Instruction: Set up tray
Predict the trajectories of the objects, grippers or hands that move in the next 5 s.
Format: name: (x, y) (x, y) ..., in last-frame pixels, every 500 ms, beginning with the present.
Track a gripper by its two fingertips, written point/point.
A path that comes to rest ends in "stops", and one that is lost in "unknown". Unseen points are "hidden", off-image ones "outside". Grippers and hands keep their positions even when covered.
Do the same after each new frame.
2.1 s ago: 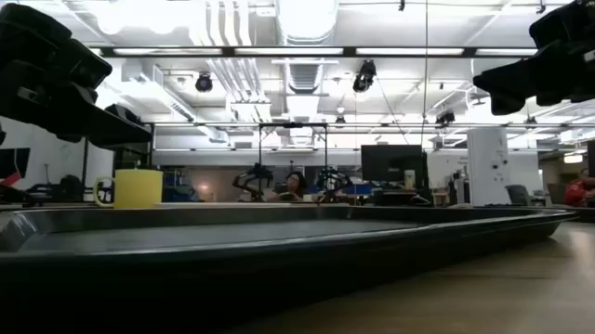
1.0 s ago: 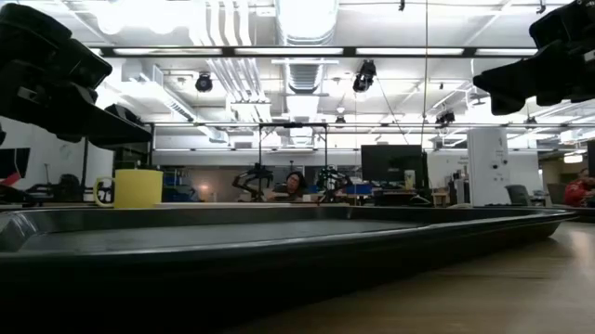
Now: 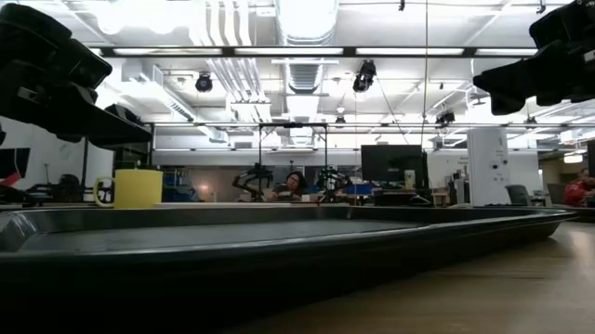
robot's left gripper: (150, 135)/(137, 129) (150, 135)/(137, 129) (150, 135)/(137, 129) (151, 135)/(139, 130) (152, 136)/(140, 130) (157, 126)/(145, 121) (173, 46)/(164, 36) (177, 30)/(171, 23) (176, 34)/(179, 27) (158, 56)/(168, 50) (141, 72)/(152, 65)

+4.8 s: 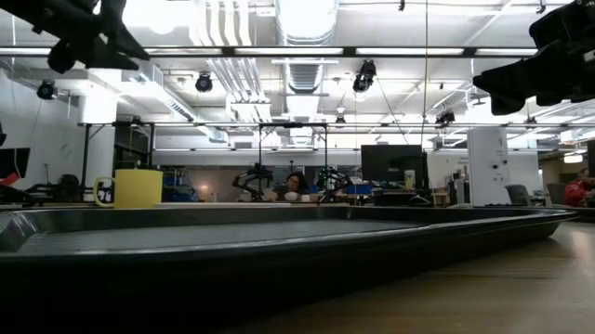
yellow mug: (136, 190) (136, 190) (136, 190) (136, 190) (136, 190) (136, 190) (136, 190) (137, 190) (141, 182) (153, 157) (168, 127)
robot's left gripper: (143, 66)/(154, 60) (147, 68)/(157, 59) (143, 98)/(154, 92) (142, 140)/(154, 137) (146, 164)/(158, 161) (149, 175)/(161, 173) (148, 178)/(161, 176) (149, 178)/(160, 176) (154, 175)/(157, 175) (166, 127)/(166, 127) (188, 102)/(189, 102)

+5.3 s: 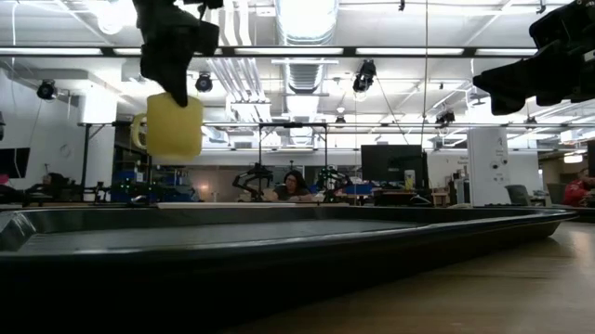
yellow mug: (172, 125) (160, 143) (147, 161) (129, 170) (107, 174) (97, 178) (91, 178) stops
robot's left gripper: (185, 97)/(185, 97) (170, 105)/(170, 105) (169, 102)/(169, 102) (139, 115)/(139, 115) (121, 112)/(121, 112) (103, 128)/(101, 127) (84, 127)/(81, 125) (92, 119)/(76, 107) (105, 70)/(90, 49) (20, 32)/outside outside

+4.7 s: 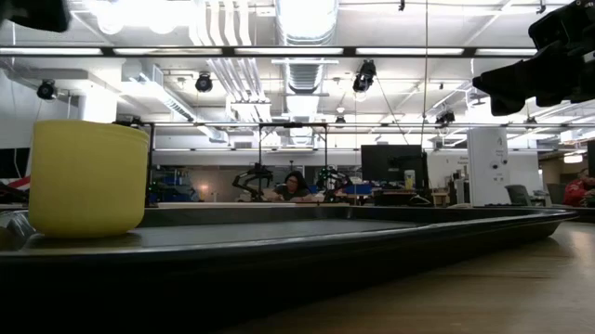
robot's left gripper: outside outside outside outside outside (38, 42)/(11, 27) (138, 56)/(140, 52) (150, 74)/(155, 66) (154, 112)/(162, 108) (152, 141)/(162, 139) (166, 173)/(176, 171)

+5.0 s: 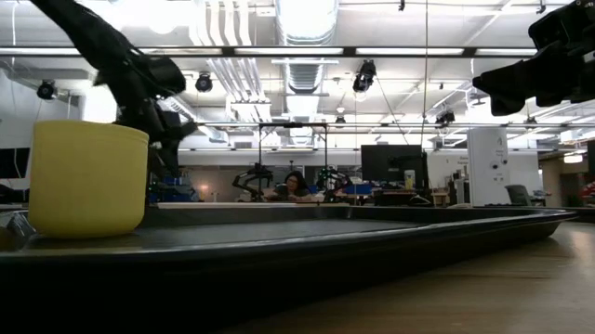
white plate: (237, 209) (237, 209) (237, 209) (237, 209) (237, 209) (237, 209) (238, 208) (239, 208) (242, 206) (245, 204) (255, 182)
black tray: (260, 247) (260, 247) (260, 247) (260, 247) (260, 247) (260, 247) (260, 247) (260, 247) (265, 248) (271, 250) (276, 252)
robot's left gripper: (166, 173)/(176, 171) (184, 190)/(194, 189) (177, 189)/(187, 190) (170, 196)/(179, 197) (170, 200)/(179, 200) (165, 206)/(175, 206) (174, 205)/(176, 205) (182, 204)/(182, 204) (188, 202)/(188, 202) (197, 197)/(197, 197) (214, 175)/(214, 175)

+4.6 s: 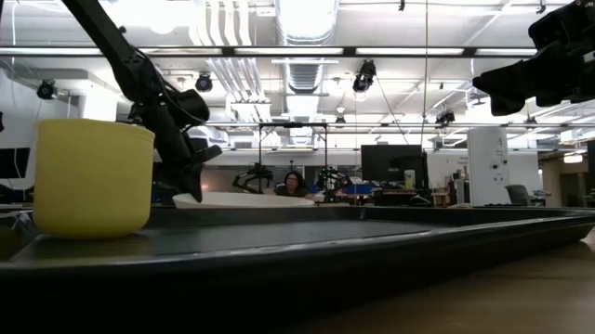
yellow mug: (94, 178) (95, 178) (96, 178) (97, 178) (97, 178) (97, 178) (97, 178) (67, 170) (73, 170) (79, 173) (84, 177)
white plate: (245, 204) (257, 177) (269, 149) (277, 139) (275, 136) (276, 151) (286, 162) (269, 164) (276, 159) (279, 125) (286, 117)
black tray: (272, 250) (277, 253) (283, 255) stops
robot's left gripper: (199, 195)/(199, 195) (215, 167)/(215, 167) (227, 135)/(227, 135) (241, 129)/(241, 129) (246, 124)/(246, 124) (255, 124)/(255, 124) (277, 138)/(277, 138) (276, 134)/(276, 134) (289, 125)/(289, 125) (299, 109)/(299, 109) (310, 125)/(310, 125)

